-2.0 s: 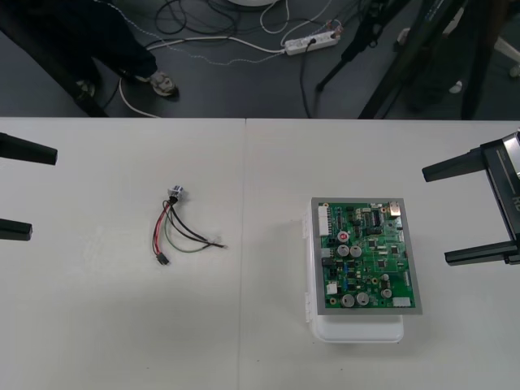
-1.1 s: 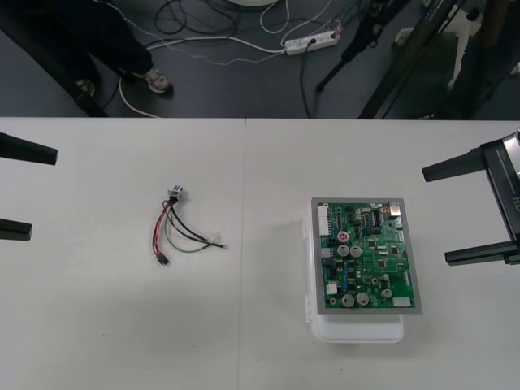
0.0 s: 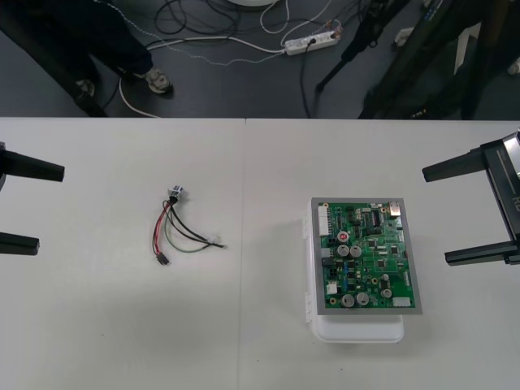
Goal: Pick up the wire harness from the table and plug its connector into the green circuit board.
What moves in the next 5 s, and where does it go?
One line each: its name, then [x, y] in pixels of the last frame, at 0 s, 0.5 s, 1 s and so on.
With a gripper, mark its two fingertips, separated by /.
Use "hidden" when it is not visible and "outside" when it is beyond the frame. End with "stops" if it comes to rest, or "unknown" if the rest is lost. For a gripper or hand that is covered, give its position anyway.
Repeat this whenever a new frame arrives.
robot's left gripper: [31, 238]/[55, 173] [35, 247]/[57, 184] [48, 238]/[69, 172] [72, 226]/[103, 174] [103, 213]/[144, 179] [121, 196]/[165, 183] [143, 192]/[184, 192] [159, 187]/[199, 194] [153, 189]/[190, 201] [160, 197]/[196, 208] [163, 197]/[198, 207]
robot's right gripper: [451, 254]/[431, 180] [451, 254]/[431, 180] [450, 255]/[431, 181] [442, 267]/[422, 193] [405, 267]/[394, 195] [365, 266]/[363, 198] [313, 278]/[316, 212] [305, 290]/[307, 225] [305, 291]/[307, 226] [303, 291]/[306, 226] [301, 286]/[304, 222]

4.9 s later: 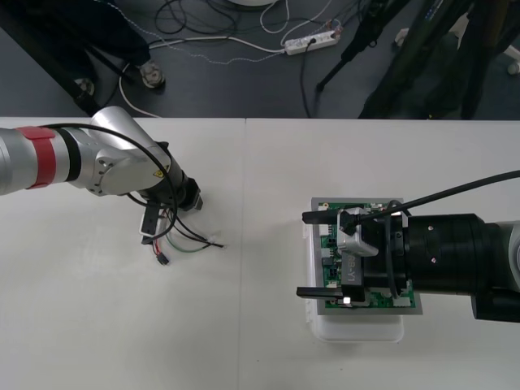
multicolored wire harness: [182, 226] [182, 226] [181, 225] [181, 225] [179, 220] [164, 215] [155, 203] [135, 211] [116, 231] [116, 234] [126, 231]
robot's left gripper: [163, 197]/[197, 208] [170, 197]/[188, 202] [171, 196]/[184, 200] [171, 197]/[184, 200] [169, 189]/[183, 191] [152, 186]/[167, 185] [141, 167]/[155, 160] [118, 185]/[131, 173] [99, 203]/[109, 189] [82, 227]/[91, 207] [96, 240]/[103, 216]
robot's right gripper: [301, 287]/[304, 222] [301, 286]/[304, 221] [301, 286]/[304, 221] [301, 286]/[304, 221] [298, 288]/[301, 221] [294, 292]/[295, 219] [291, 287]/[294, 213] [291, 287]/[294, 213] [291, 288]/[293, 212] [297, 285]/[298, 205] [301, 283]/[301, 201]

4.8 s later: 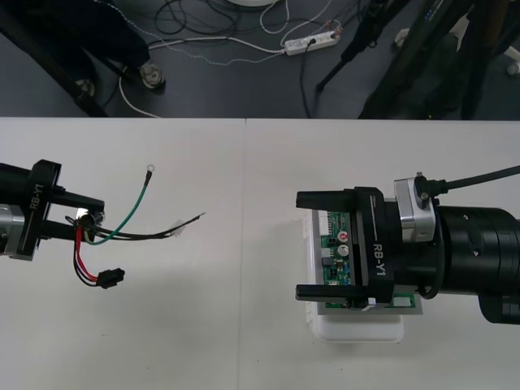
multicolored wire harness: [119, 233] [136, 228] [155, 223] [171, 219] [178, 215] [180, 211] [181, 213] [191, 220] [208, 228] [232, 237] [267, 264]
robot's left gripper: [90, 233]/[97, 211] [105, 249]/[110, 225] [128, 262]/[131, 237] [149, 270]/[151, 244] [163, 282]/[165, 256] [168, 280]/[169, 256] [168, 281]/[169, 256] [173, 286]/[175, 261] [192, 300]/[197, 274] [212, 318]/[221, 289] [238, 356]/[249, 323]
robot's right gripper: [299, 285]/[299, 204] [305, 280]/[305, 198] [306, 278]/[305, 198] [306, 278]/[305, 198] [306, 278]/[305, 198] [308, 277]/[307, 196] [310, 275]/[309, 195] [324, 253]/[318, 180] [339, 212]/[319, 150] [356, 169]/[324, 119] [354, 161]/[308, 108]

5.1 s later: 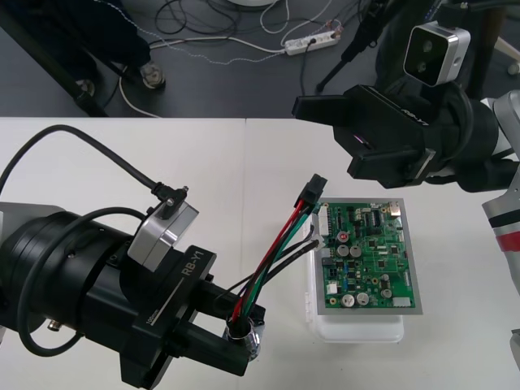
multicolored wire harness: [274, 270] [280, 278] [283, 281] [283, 281] [283, 281] [283, 281] [284, 278] [285, 276] [286, 275] [288, 274] [291, 269]
robot's left gripper: [241, 359]/[253, 326] [249, 375]/[262, 340] [249, 375]/[262, 340] [249, 375]/[262, 340] [249, 375]/[262, 340] [249, 375]/[262, 340] [249, 375]/[262, 340] [245, 386]/[265, 333] outside/[272, 315] outside/[272, 315] [237, 388]/[265, 298]
robot's right gripper: [356, 161]/[305, 108] [380, 154]/[312, 97] [382, 196]/[299, 126] [392, 235]/[297, 154] [391, 249]/[290, 161] [352, 218]/[316, 187] [339, 207]/[328, 198] [340, 208]/[329, 199] [340, 209]/[329, 200] [343, 213]/[332, 205] [356, 218]/[346, 210]

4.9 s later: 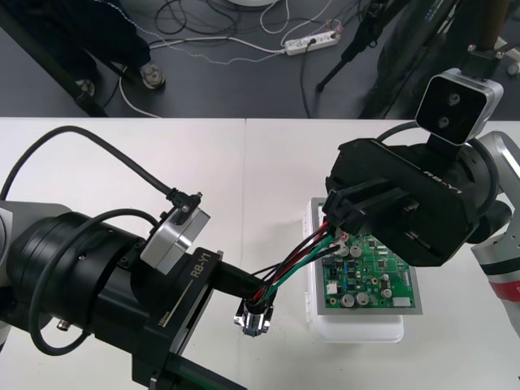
multicolored wire harness: [292, 271] [289, 261] [287, 250] [284, 241] [277, 235] [271, 228] [265, 228] [262, 232] [261, 234] stops
robot's left gripper: outside/[268, 305] [227, 333]/[242, 256] [198, 270]/[202, 206] [181, 227]/[177, 170] [167, 205]/[166, 161] [175, 188]/[174, 143] [188, 194]/[191, 145] [205, 209]/[212, 153] [224, 248]/[230, 171] [236, 273]/[241, 195] [245, 274]/[249, 192]
robot's right gripper: [353, 216]/[343, 207] [378, 256]/[367, 246] [363, 222]/[354, 214] [324, 198]/[320, 191] [296, 198]/[295, 190] [280, 204]/[280, 197] [276, 201]/[276, 194] [278, 211]/[278, 203] [276, 215]/[276, 206] stops

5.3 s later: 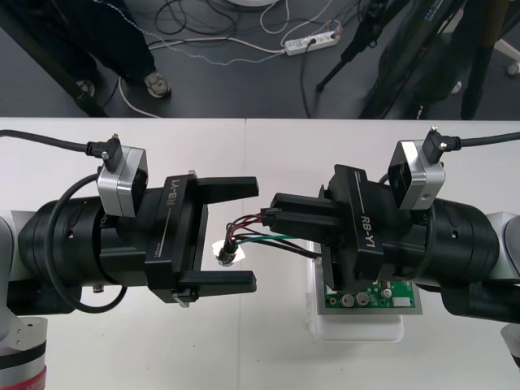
multicolored wire harness: [260, 236] [261, 235] [261, 237] [261, 239] [261, 242] [261, 246] [262, 248] [263, 248] [263, 247] [239, 249] [214, 247]
robot's left gripper: [249, 277]/[253, 194] [250, 275]/[254, 197] [257, 267]/[260, 212] [258, 261]/[261, 218] [259, 250]/[260, 221] [259, 229]/[259, 226] [259, 229]/[259, 226] [259, 229]/[259, 226] [258, 229]/[258, 226] [236, 224]/[236, 222] [205, 234]/[205, 232]
robot's right gripper: [276, 215]/[276, 207] [277, 214]/[277, 205] [277, 214]/[277, 205] [277, 214]/[277, 205] [277, 215]/[277, 206] [279, 218]/[278, 209] [279, 220]/[279, 206] [281, 258]/[280, 174] [284, 261]/[282, 177] [296, 271]/[292, 190] [349, 300]/[339, 230]

